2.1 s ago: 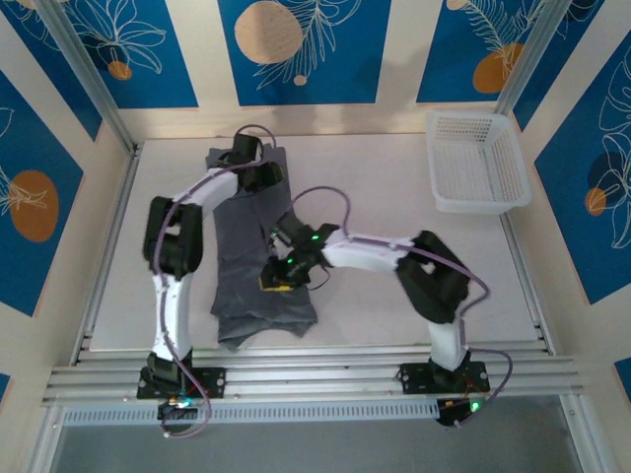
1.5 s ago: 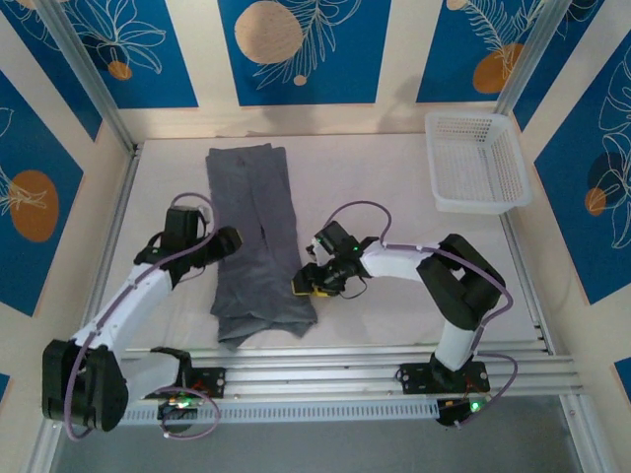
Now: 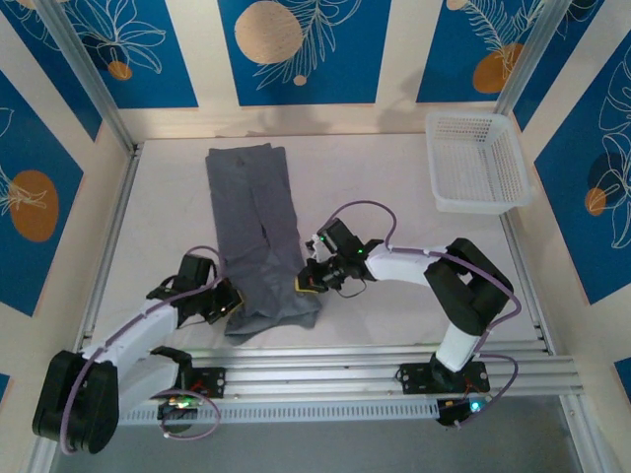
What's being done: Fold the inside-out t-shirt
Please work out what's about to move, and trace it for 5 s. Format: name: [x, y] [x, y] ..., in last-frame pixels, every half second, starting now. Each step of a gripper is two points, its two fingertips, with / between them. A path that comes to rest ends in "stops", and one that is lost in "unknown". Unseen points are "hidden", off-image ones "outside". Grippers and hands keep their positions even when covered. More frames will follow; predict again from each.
gray t-shirt: [259, 245] [277, 255] [267, 210] [259, 211] [259, 211] [265, 216] [275, 231] [284, 247] [295, 252] [303, 251] [307, 250]
robot's left gripper: [240, 302]/[240, 302] [250, 310]/[250, 310] [225, 215]/[225, 215] [193, 180]/[212, 168] [222, 259]/[238, 248] [244, 257]/[244, 257] [227, 285]/[246, 275] [234, 273]/[248, 265] [252, 237]/[252, 237] [272, 214]/[272, 214] [284, 210]/[285, 210]
robot's right gripper: [299, 287]/[299, 287] [325, 295]/[325, 295] [305, 189]/[305, 189] [302, 156]/[319, 158] [305, 224]/[321, 225] [303, 239]/[303, 239] [322, 260]/[337, 261] [306, 234]/[313, 236] [321, 233]/[322, 233] [350, 231]/[350, 231] [356, 217]/[357, 218]

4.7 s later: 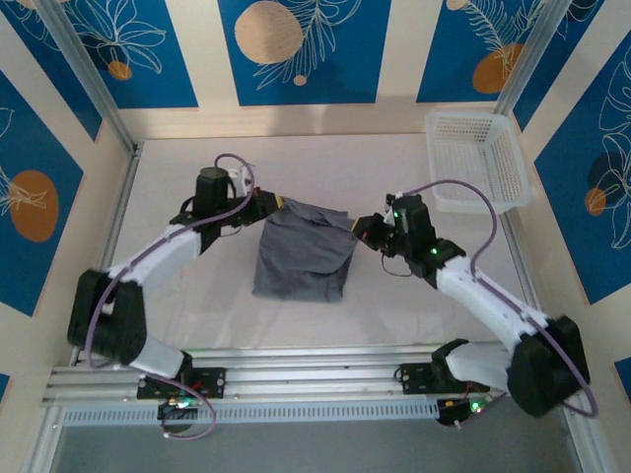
robot's left gripper: [281, 202]/[281, 202] [277, 204]/[286, 200] [276, 227]/[288, 223] [289, 257]/[301, 254] [279, 247]/[294, 244] [272, 266]/[287, 262] [271, 268]/[284, 264] [259, 218]/[274, 212] [269, 213]/[283, 207] [273, 206]/[288, 200] [286, 209]/[292, 206]
robot's right gripper: [356, 226]/[356, 226] [351, 201]/[362, 211] [333, 244]/[348, 252] [337, 195]/[352, 204] [341, 247]/[352, 251] [332, 253]/[333, 253] [356, 269]/[362, 272] [353, 216]/[368, 227] [346, 215]/[361, 226] [350, 222]/[351, 223] [350, 222]/[351, 223]

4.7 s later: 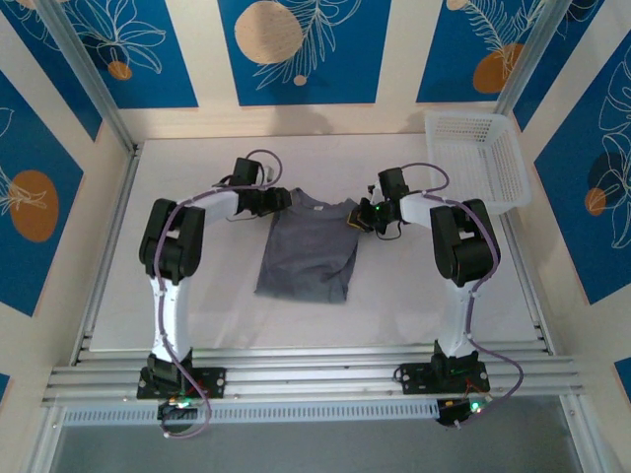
gray t-shirt: [311, 248] [311, 249] [306, 156] [306, 254] [305, 265] [304, 259] [303, 255] [304, 255] [285, 239] [246, 212] [226, 201]
robot's left gripper: [278, 207]/[290, 202] [291, 208]/[291, 208] [268, 146]/[269, 146] [270, 264]/[270, 264] [259, 243]/[259, 243] [256, 253]/[263, 251] [253, 235]/[269, 231] [280, 262]/[297, 261] [302, 258]/[318, 259] [234, 217]/[250, 215] [233, 212]/[255, 205]
robot's right gripper: [350, 223]/[351, 223] [350, 222]/[351, 223] [341, 150]/[342, 150] [344, 267]/[345, 267] [340, 235]/[341, 234] [333, 240]/[342, 240] [322, 226]/[336, 226] [325, 227]/[337, 231] [367, 225]/[380, 233] stops

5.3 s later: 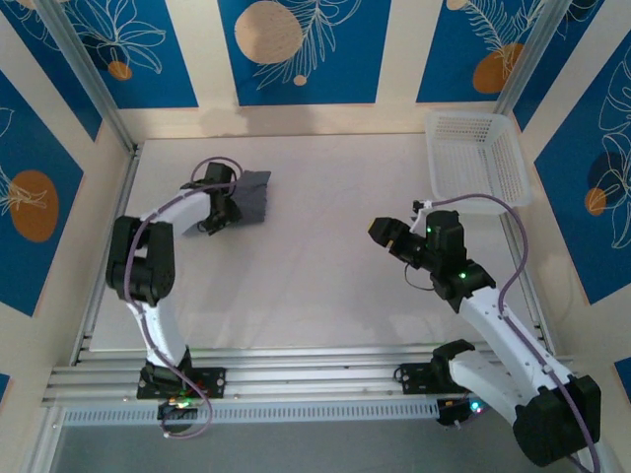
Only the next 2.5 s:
gray t-shirt: [226, 201] [211, 183] [196, 165] [190, 158] stops
robot's left gripper: [217, 226]/[232, 218] [201, 190]/[210, 182] [190, 178]/[201, 169] [196, 192]/[215, 179] [189, 234]/[223, 231] [189, 238]/[222, 240]
robot's right gripper: [371, 224]/[383, 232] [383, 222]/[395, 231] [386, 215]/[398, 224] [403, 211]/[426, 224] [409, 222]/[438, 228] [400, 221]/[432, 222]

